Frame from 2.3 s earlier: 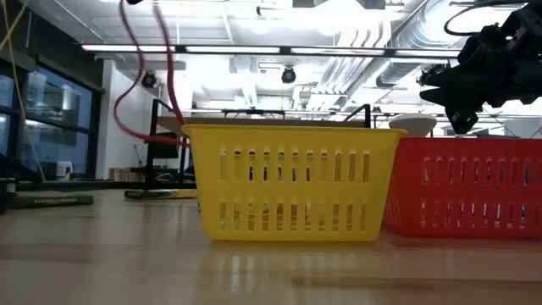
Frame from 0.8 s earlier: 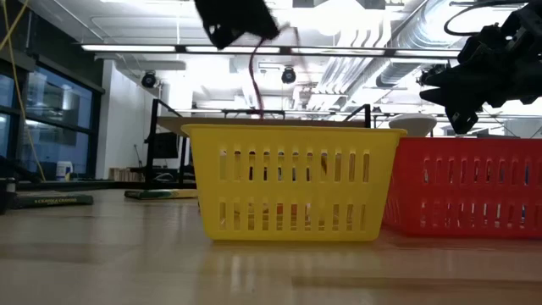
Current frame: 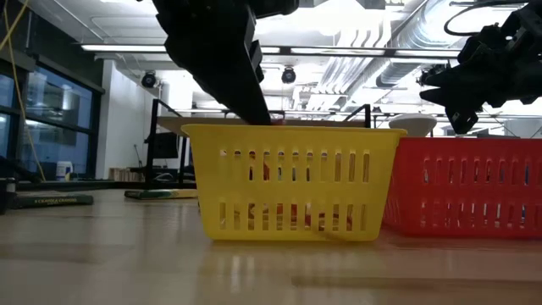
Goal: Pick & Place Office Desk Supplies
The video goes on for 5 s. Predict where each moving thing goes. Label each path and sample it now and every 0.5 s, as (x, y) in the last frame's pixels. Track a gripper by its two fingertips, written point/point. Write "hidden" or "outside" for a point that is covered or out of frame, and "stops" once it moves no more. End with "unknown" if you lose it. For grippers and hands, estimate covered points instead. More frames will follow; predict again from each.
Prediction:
red cable: (290, 195) (290, 210) (290, 217) stops
robot's left gripper: (267, 120)/(267, 120) (266, 121)/(265, 119) (270, 123)/(264, 115) (220, 107)/(208, 96) (155, 88)/(141, 76) (41, 97)/(25, 91) (5, 144)/outside outside outside outside outside

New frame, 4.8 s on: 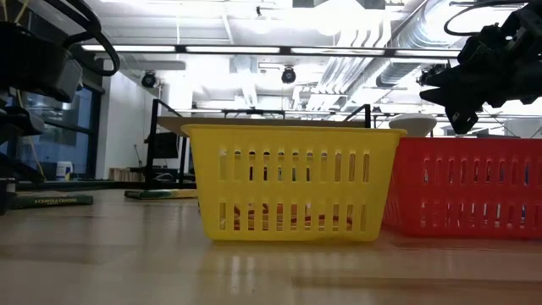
green band: hidden hidden hidden hidden (5, 120) (17, 105) (133, 108) (200, 106) (217, 102) (243, 107) (270, 112)
robot's left gripper: outside outside outside outside outside (41, 92)/(41, 92) (156, 86)/(156, 86) (213, 81)/(213, 81) (238, 84)/(238, 84) (297, 90)/(297, 90) (300, 91)/(300, 91)

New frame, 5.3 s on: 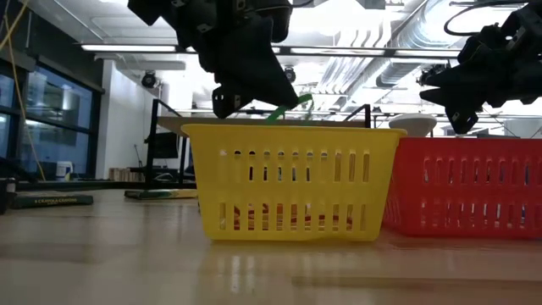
green band: (286, 115) (281, 153) (280, 162) (282, 182) (283, 205) (284, 210) stops
robot's left gripper: (294, 96)/(294, 96) (287, 124)/(287, 124) (286, 126)/(286, 125) (285, 129)/(287, 122) (285, 129)/(287, 122) (250, 120)/(250, 111) (188, 94)/(184, 85) (126, 109)/(122, 101) (53, 97)/(48, 91) outside outside

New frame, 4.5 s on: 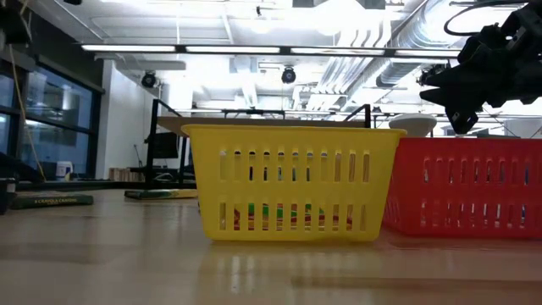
small black block: (2, 197) (2, 197) (2, 197) (2, 197) (2, 197) (2, 197) (2, 197) (1, 192) (29, 167) (64, 136) (135, 128)
robot's left gripper: outside outside outside outside outside outside outside outside (40, 113)/(40, 113) (61, 108)/(61, 108) (159, 113)/(159, 113)

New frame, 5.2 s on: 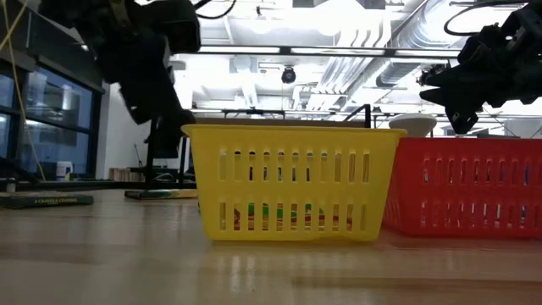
small black block: (173, 130) (224, 91) (238, 95) (271, 102) (277, 114) (275, 121) (304, 197) (310, 216) stops
robot's left gripper: (187, 112)/(187, 112) (236, 64)/(236, 64) (248, 59)/(248, 59) (301, 71)/(301, 71) (291, 94)/(291, 94) (289, 100)/(289, 100) (288, 105)/(289, 95) (288, 105)/(288, 94) (267, 73)/(266, 63) (242, 67)/(240, 58) (218, 66)/(216, 58)

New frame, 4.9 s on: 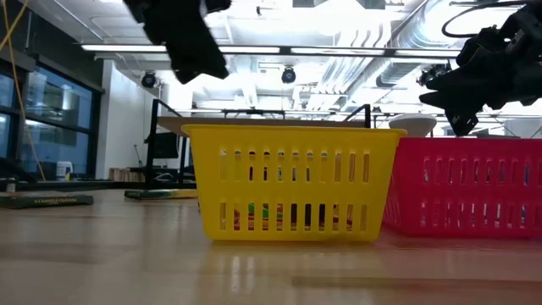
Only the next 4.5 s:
robot's left gripper: (227, 68)/(225, 59) (175, 67)/(172, 60) (159, 74)/(155, 67) (163, 75)/(159, 68) stops
robot's right gripper: (425, 92)/(420, 102) (425, 92)/(420, 102) (425, 92)/(420, 102) (425, 92)/(420, 102) (425, 92)/(420, 102) (423, 88)/(418, 99) (425, 52)/(417, 63) (401, 36)/(396, 46) (372, 58)/(370, 66) (349, 70)/(350, 75)

